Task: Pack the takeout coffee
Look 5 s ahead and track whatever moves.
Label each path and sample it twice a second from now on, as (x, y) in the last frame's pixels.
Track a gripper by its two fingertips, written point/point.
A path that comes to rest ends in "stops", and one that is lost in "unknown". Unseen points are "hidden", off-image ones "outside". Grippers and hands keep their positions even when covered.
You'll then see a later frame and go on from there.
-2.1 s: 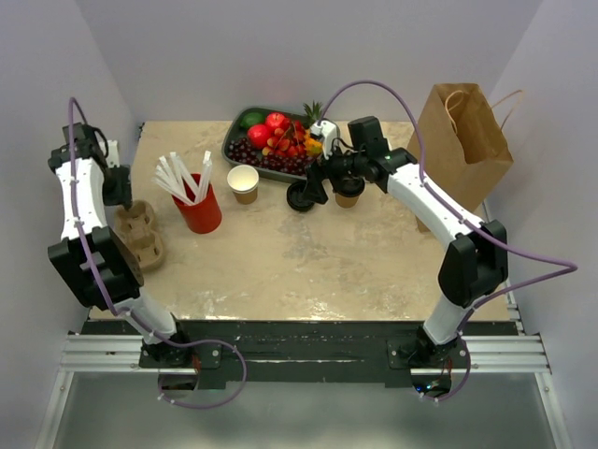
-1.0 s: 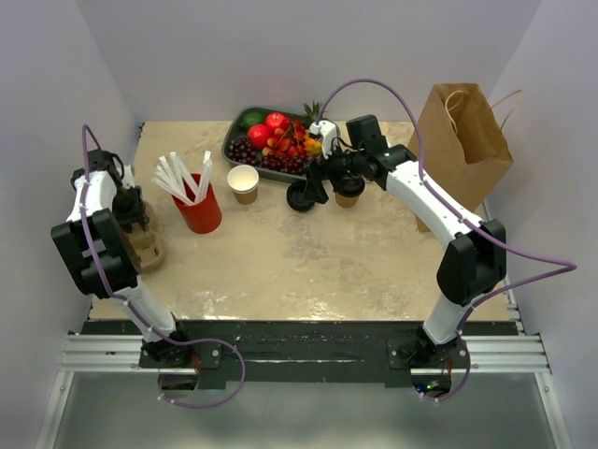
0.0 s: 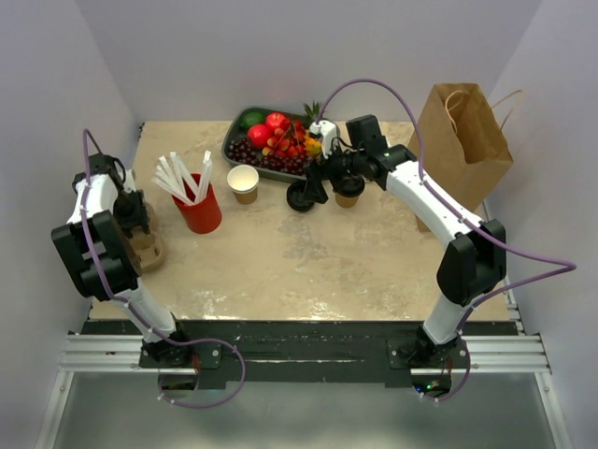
brown pulp cup carrier: (139, 236) (139, 235) (133, 228) (128, 223) (138, 222) (132, 226) (126, 206) (113, 149) (197, 123) (289, 170) (288, 180)
brown pulp cup carrier: (140, 239) (140, 239) (135, 231) (130, 226) (141, 227) (137, 234) (136, 241) stops
robot's left gripper: (133, 235)/(148, 232) (135, 235)/(146, 233) (128, 228)/(138, 228) (122, 222)/(133, 224) (131, 221)/(142, 223) (127, 225)/(138, 226) (119, 219)/(130, 220) (102, 171)/(114, 172) (189, 122)/(198, 132) (283, 165)/(286, 178) (285, 176)/(287, 187)
robot's right gripper: (303, 198)/(321, 178) (303, 198)/(320, 178) (302, 199)/(319, 180) (302, 199)/(319, 180) (301, 200)/(318, 181) (300, 201)/(317, 184) (299, 201)/(316, 184) (298, 190)/(316, 172) (401, 77)/(436, 66) (499, 76)/(550, 74) (478, 121)/(520, 119)

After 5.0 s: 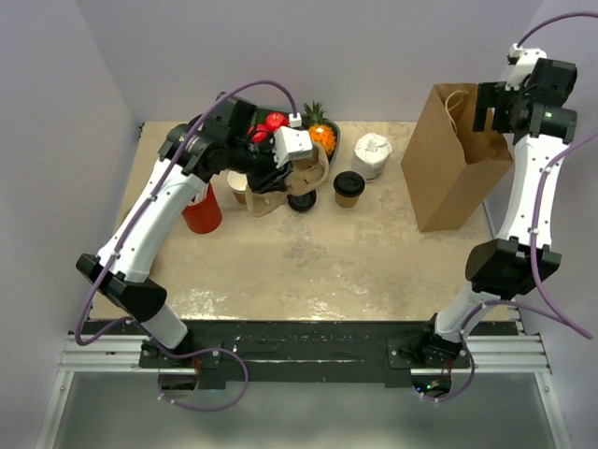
brown pulp cup carrier: (288, 180) (285, 182) (286, 183) (286, 183) (297, 175) (353, 158) (393, 172) (401, 195) (403, 211) (409, 219) (405, 227)
brown paper bag: (455, 157) (455, 157) (455, 157) (454, 157) (469, 155) (441, 186) (423, 211) (420, 220) (417, 223) stops
robot's left gripper: (284, 176)/(287, 187) (282, 179)/(285, 191) (283, 180)/(285, 191) (282, 180)/(285, 191) (291, 173)/(293, 184) (333, 131)/(335, 146) (383, 159)/(383, 175) (396, 187)/(395, 201) (395, 201)/(392, 214) (409, 208)/(403, 220) (401, 222)/(394, 233)
robot's right gripper: (478, 121)/(520, 119) (478, 126)/(515, 121) (478, 130)/(503, 127) (485, 131)/(494, 129) (495, 130)/(495, 130) (451, 163)/(451, 162) (441, 187)/(442, 187) (433, 198)/(434, 197) (430, 198)/(431, 197) (430, 199)/(430, 198) (431, 193)/(431, 192)

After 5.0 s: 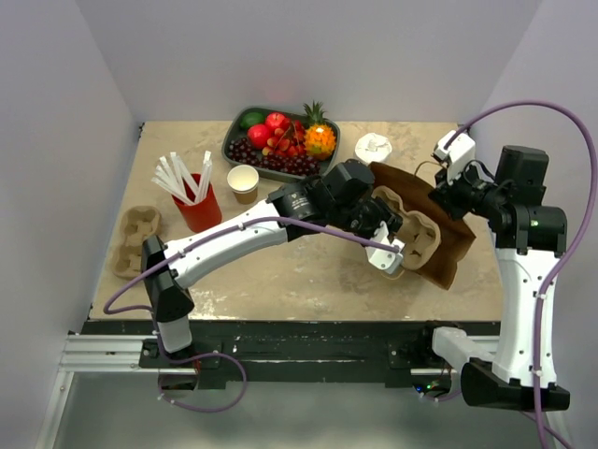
brown pulp cup carrier: (405, 227) (399, 228) (380, 227) (386, 199) (377, 218) (387, 196) (397, 221) (404, 241) (398, 243) (393, 253) hidden
brown paper bag: (416, 225) (414, 228) (408, 232) (407, 224) (403, 229) (406, 221) (406, 230) (405, 234) (400, 245) (398, 258) (398, 262)
robot's left gripper: (401, 221)/(394, 232) (391, 220)/(384, 232) (374, 217)/(368, 228) (384, 188)/(379, 201) (369, 216)/(364, 227) (381, 185)/(377, 199) (393, 216)/(386, 228) (399, 231)/(392, 241) (388, 225)/(381, 235) (385, 242)/(379, 251) (389, 241)/(384, 250)
robot's right gripper: (431, 193)/(431, 192) (423, 202)/(424, 202) (424, 210)/(424, 210) (424, 213)/(425, 213) (425, 210)/(426, 210) (424, 213)/(424, 212) (424, 208)/(424, 207) (422, 202)/(423, 202) (419, 216)/(419, 215) (415, 230)/(415, 230) (415, 229)/(415, 229)

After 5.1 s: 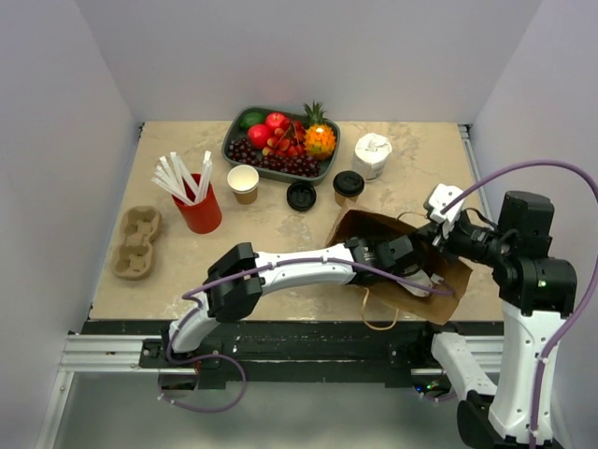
brown paper bag: (398, 263) (391, 256) (387, 246) (387, 239) (386, 230) (387, 227) (388, 232) (388, 237) (388, 243) (394, 232) (399, 225)
robot's left gripper: (387, 240)/(382, 249) (388, 231)/(383, 240) (384, 217)/(380, 225) (378, 210)/(374, 219) (382, 196)/(378, 204) (381, 191)/(376, 197) (376, 199)/(371, 206) (379, 209)/(374, 217) (379, 214)/(369, 233) (383, 218)/(374, 242) (389, 212)/(385, 240)
robot's right gripper: (413, 231)/(413, 230) (409, 235)/(410, 234) (408, 232)/(408, 231) (409, 224)/(409, 224) (413, 216)/(413, 215) (412, 216)/(412, 216) (411, 216)/(411, 215) (411, 214)/(412, 214) (411, 211)/(411, 211) (415, 204)/(415, 204) (421, 195)/(421, 195)

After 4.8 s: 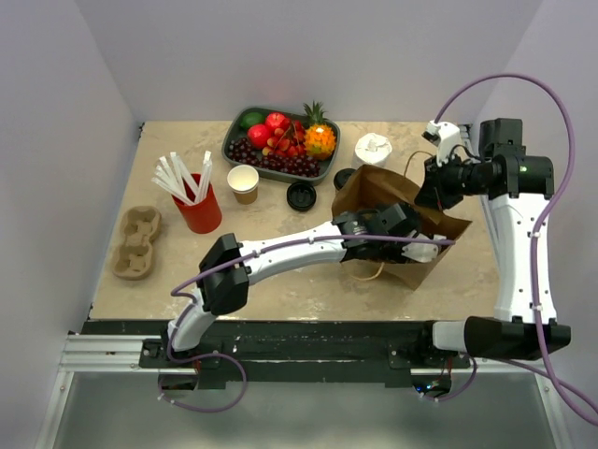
brown paper bag: (398, 225) (400, 225) (409, 224) (418, 223) (423, 221) (423, 221) (423, 221) (423, 221) (423, 220) (420, 218) (419, 215)
brown coffee cup with black lid: (349, 189) (349, 189) (349, 188) (349, 187) (349, 187) (349, 187) (349, 187) (348, 187) (342, 192) (320, 216) (311, 240)
robot's left gripper: (388, 213)/(383, 240) (397, 204)/(396, 234) (414, 177)/(417, 215) (347, 116)/(365, 151) (341, 155)/(353, 180) (338, 154)/(358, 170) (339, 167)/(359, 181) (341, 171)/(361, 185) (337, 175)/(354, 188) (314, 198)/(328, 216) (304, 231)/(313, 250)
robot's right gripper: (417, 200)/(417, 200) (423, 193)/(424, 192) (427, 191)/(427, 191) (445, 191)/(446, 190) (449, 187)/(450, 187) (449, 186)/(450, 186) (450, 186)/(450, 186) (449, 186)/(450, 185) (449, 185)/(449, 185) (446, 182)/(447, 182) (444, 182)/(445, 182)

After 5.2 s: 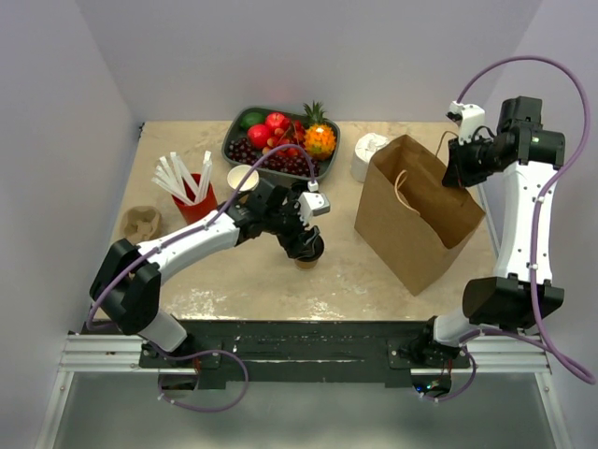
brown pulp cup carrier: hidden hidden hidden hidden hidden hidden (417, 226) (410, 230) (402, 255) stops
brown paper bag: (419, 213) (419, 213) (419, 213) (420, 213) (420, 213) (420, 212) (423, 205) (411, 213) (405, 236) (406, 238) (406, 240)
brown coffee cup with black lid: (307, 251) (304, 256) (303, 258) (304, 260) (306, 264) (306, 262) (313, 257) (335, 195) (381, 169) (394, 202) (405, 227)
robot's left gripper: (304, 233)/(313, 253) (298, 236)/(311, 257) (295, 238)/(311, 258) (299, 241)/(315, 259) (302, 245)/(317, 265) (298, 247)/(311, 267) (304, 246)/(314, 267) (319, 147)/(330, 180) (361, 156)/(365, 194) (388, 192)/(383, 227) (399, 205)/(395, 238)
robot's right gripper: (445, 182)/(445, 181) (445, 181)/(446, 181) (445, 181)/(446, 181) (445, 182)/(446, 182) (445, 182)/(446, 182) (445, 182)/(446, 182) (448, 177)/(449, 177) (431, 193)/(432, 192) (424, 204)/(424, 204) (423, 205)/(424, 205) (422, 209)/(422, 209)

